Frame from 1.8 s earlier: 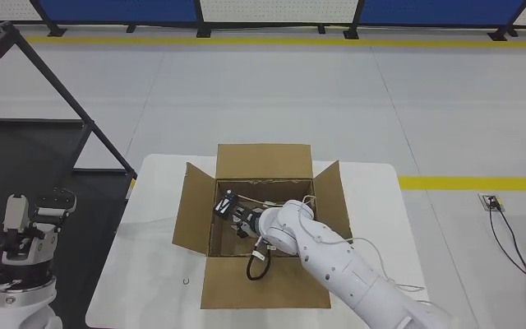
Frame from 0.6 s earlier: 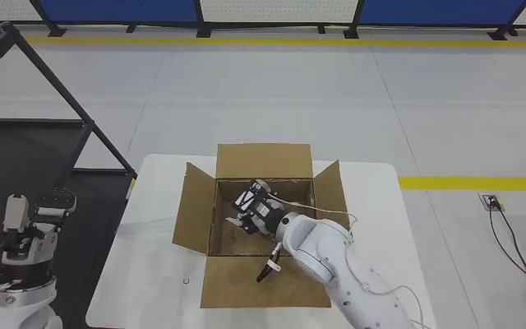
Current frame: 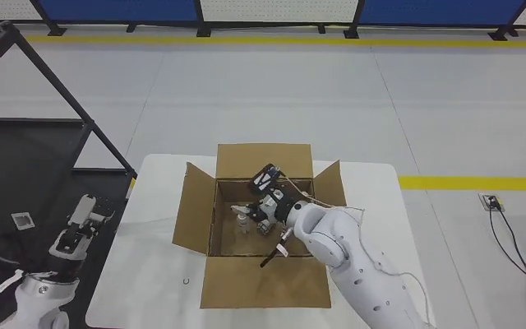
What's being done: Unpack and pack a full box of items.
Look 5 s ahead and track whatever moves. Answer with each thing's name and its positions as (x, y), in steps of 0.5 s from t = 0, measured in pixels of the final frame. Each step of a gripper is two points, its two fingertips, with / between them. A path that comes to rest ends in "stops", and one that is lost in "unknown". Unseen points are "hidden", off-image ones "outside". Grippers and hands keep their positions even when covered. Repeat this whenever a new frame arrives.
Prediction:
brown cardboard box: (264, 225) (264, 225) (264, 225) (264, 225) (264, 225) (264, 225) (264, 225) (264, 225) (264, 225) (258, 227) (250, 229)
robot's left gripper: (103, 199)/(88, 199) (167, 221)/(175, 220) (203, 231)/(215, 235) (225, 230)/(240, 227) (234, 235)/(250, 232) (233, 238)/(250, 236) (235, 240)/(253, 238) (232, 230)/(246, 231) (183, 223)/(184, 229) (173, 245)/(176, 254) (153, 243)/(158, 248)
robot's right gripper: (231, 212)/(266, 177) (295, 193)/(322, 169) (353, 198)/(375, 190) (324, 214)/(335, 198) (291, 220)/(302, 205) (274, 228)/(291, 206) (269, 233)/(289, 208) (283, 216)/(300, 195) (307, 214)/(324, 200) (298, 233)/(314, 213) (293, 236)/(307, 213)

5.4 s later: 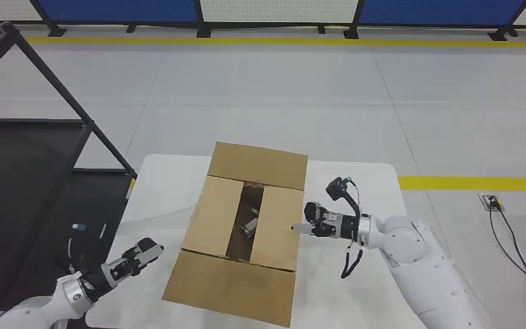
brown cardboard box: (244, 230) (244, 230) (245, 225) (246, 215) (246, 221) (245, 227) stops
robot's left gripper: (154, 245)/(161, 249) (162, 280)/(171, 284) (178, 284)/(181, 294) (180, 259)/(182, 277) (190, 236)/(203, 256) (199, 229)/(217, 247) (200, 229)/(218, 247) (204, 225)/(226, 243) (207, 219)/(233, 237) (186, 210)/(209, 220) (171, 229)/(193, 235)
robot's right gripper: (292, 230)/(307, 210) (299, 184)/(322, 182) (290, 175)/(309, 175) (293, 171)/(301, 168) (291, 179)/(294, 166) (281, 207)/(284, 190) (277, 204)/(283, 194) (273, 196)/(283, 207) (270, 199)/(281, 214) (271, 209)/(283, 222) (276, 208)/(286, 221)

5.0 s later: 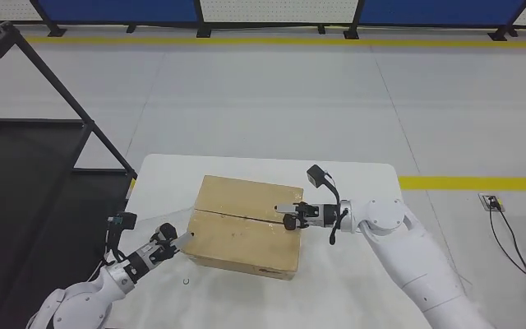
clear packing tape strip: (156, 221) (156, 222) (158, 223) (158, 223) (158, 223) (158, 223) (157, 221) (148, 214) (135, 200) (140, 198) (142, 193)
robot's left gripper: (171, 229)/(193, 235) (182, 235)/(204, 243) (183, 235)/(203, 242) (170, 239)/(181, 226) (171, 240)/(180, 225) (173, 234)/(169, 210) (174, 223)/(163, 197) (159, 211)/(142, 189) (152, 198)/(133, 181) (158, 196)/(141, 175) (159, 195)/(141, 171)

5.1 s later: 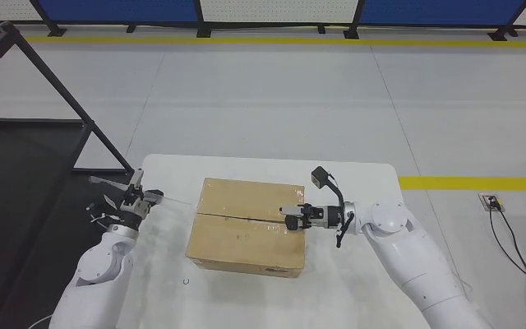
clear packing tape strip: (143, 192) (137, 182) (139, 175) (150, 173) (186, 182) (233, 202) (252, 228) (252, 234) stops
robot's left gripper: (157, 193)/(138, 169) (155, 183)/(130, 165) (153, 175)/(128, 165) (165, 176)/(149, 174) (192, 187)/(187, 188) (215, 193)/(223, 200) (224, 195)/(235, 200) (225, 193)/(236, 198) (218, 189)/(225, 195) (167, 202)/(164, 211) (170, 213)/(167, 219)
robot's right gripper: (281, 210)/(288, 221) (280, 209)/(287, 220) (282, 202)/(288, 215) (283, 201)/(289, 214) (288, 200)/(291, 213) (295, 198)/(296, 211) (307, 198)/(304, 210) (329, 237)/(323, 230) (326, 257)/(322, 239) (310, 279)/(308, 243) (289, 265)/(310, 221)

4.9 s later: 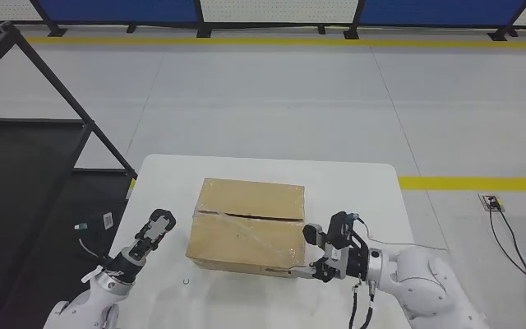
clear packing tape strip: (250, 234) (250, 234) (250, 234) (248, 234) (245, 233) (244, 229) (245, 224) (246, 216) (247, 213) stops
robot's left gripper: (168, 213)/(164, 219) (171, 213)/(168, 220) (170, 214)/(167, 221) (169, 213)/(166, 221) (168, 214)/(166, 224) (178, 217)/(183, 231) (199, 227)/(208, 245) (186, 205)/(195, 216) (171, 198)/(175, 203) (184, 193)/(189, 196) (198, 194)/(200, 194)
robot's right gripper: (290, 276)/(306, 229) (280, 280)/(300, 227) (260, 277)/(285, 229) (268, 247)/(269, 245) (261, 249)/(261, 249) (256, 241)/(257, 241) (256, 233)/(256, 233) (260, 219)/(260, 219) (261, 216)/(261, 216) (264, 209)/(264, 210) (267, 211)/(267, 211)

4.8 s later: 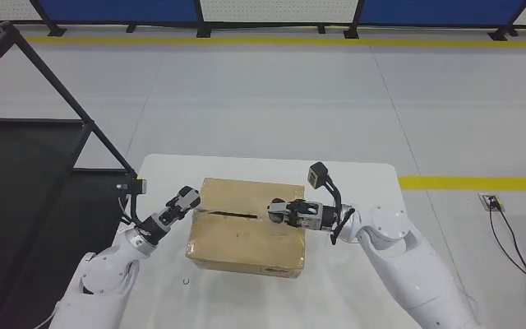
clear packing tape strip: (247, 211) (247, 212) (247, 214) (247, 217) (247, 221) (247, 225) (247, 227) (247, 228) (248, 227) (249, 224) (250, 218)
robot's left gripper: (194, 192)/(196, 192) (203, 199)/(206, 199) (208, 204)/(212, 206) stops
robot's right gripper: (267, 208)/(267, 208) (266, 214)/(266, 214) (269, 213)/(269, 214) (276, 201)/(278, 227) (287, 196)/(288, 218) (312, 203)/(315, 199) (285, 244)/(311, 210) (277, 252)/(313, 212) (266, 264)/(300, 219) (276, 237)/(321, 203) (293, 217)/(342, 195)

